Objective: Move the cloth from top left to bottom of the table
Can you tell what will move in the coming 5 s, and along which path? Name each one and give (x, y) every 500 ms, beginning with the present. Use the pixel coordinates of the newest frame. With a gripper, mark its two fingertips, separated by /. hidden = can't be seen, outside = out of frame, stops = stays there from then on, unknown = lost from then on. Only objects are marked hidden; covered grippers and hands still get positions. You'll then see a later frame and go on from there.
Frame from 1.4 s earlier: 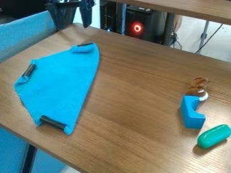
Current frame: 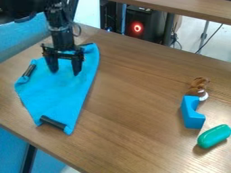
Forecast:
blue cloth with black tape: (58, 85) (60, 83) (69, 72) (77, 64) (74, 80) (65, 95) (69, 90) (80, 75) (86, 74) (87, 91) (85, 98)
black robot gripper: (54, 73)/(76, 75) (57, 75)/(78, 78) (65, 66)/(85, 68) (71, 60)/(91, 60) (70, 74)/(91, 77) (63, 85)/(85, 89) (66, 80)/(88, 82) (75, 68)/(96, 69) (80, 67)/(101, 68) (81, 82)/(104, 84) (79, 86)/(101, 85)

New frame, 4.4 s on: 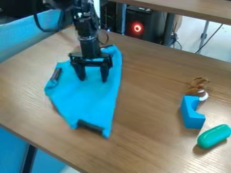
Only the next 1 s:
blue cloth with black tape: (87, 88) (85, 98) (85, 99)
black robot gripper: (82, 80)/(104, 82) (79, 87)/(102, 87) (76, 81)/(99, 75)

